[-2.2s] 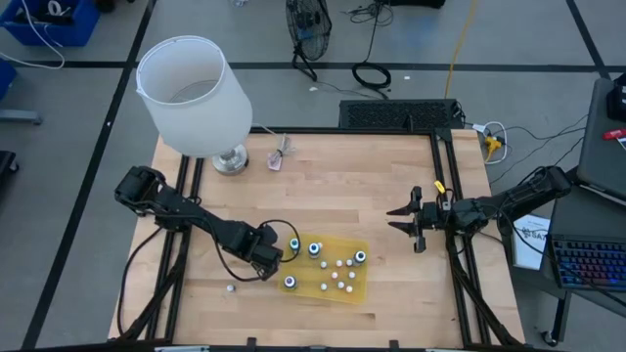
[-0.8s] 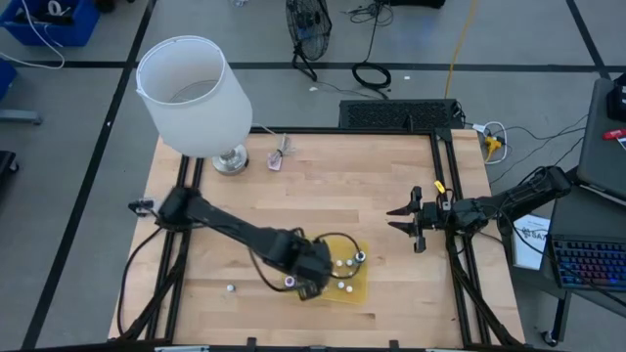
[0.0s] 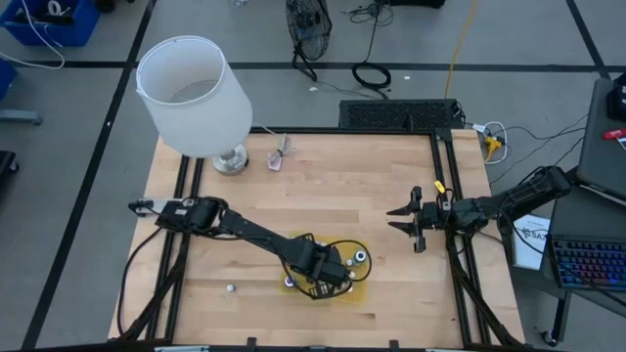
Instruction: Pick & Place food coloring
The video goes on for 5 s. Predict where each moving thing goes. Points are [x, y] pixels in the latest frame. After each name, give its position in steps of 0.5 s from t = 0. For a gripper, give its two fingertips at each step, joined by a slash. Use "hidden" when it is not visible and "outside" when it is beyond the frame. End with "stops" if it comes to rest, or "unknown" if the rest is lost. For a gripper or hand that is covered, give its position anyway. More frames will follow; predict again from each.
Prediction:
robot's left gripper: [317, 264]/[318, 268] [316, 265]/[320, 277] [295, 267]/[299, 279] [256, 289]/[263, 304] [234, 281]/[245, 294] [225, 284]/[236, 296] [224, 280]/[234, 291] [226, 281]/[234, 290] [231, 283]/[234, 287] [264, 274]/[266, 278] [305, 251]/[306, 255]

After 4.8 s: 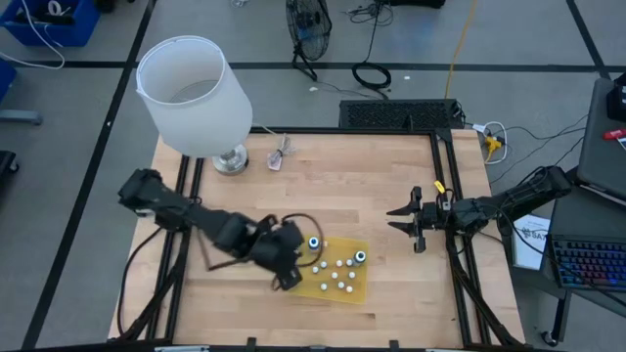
robot's left gripper: [298, 251]/[300, 255] [314, 265]/[316, 269] [310, 265]/[311, 269] [307, 262]/[310, 270] [307, 263]/[313, 277] [278, 240]/[277, 260] [266, 223]/[268, 241] [257, 204]/[258, 220] [261, 193]/[260, 207] [251, 179]/[252, 192] [244, 170]/[248, 182]

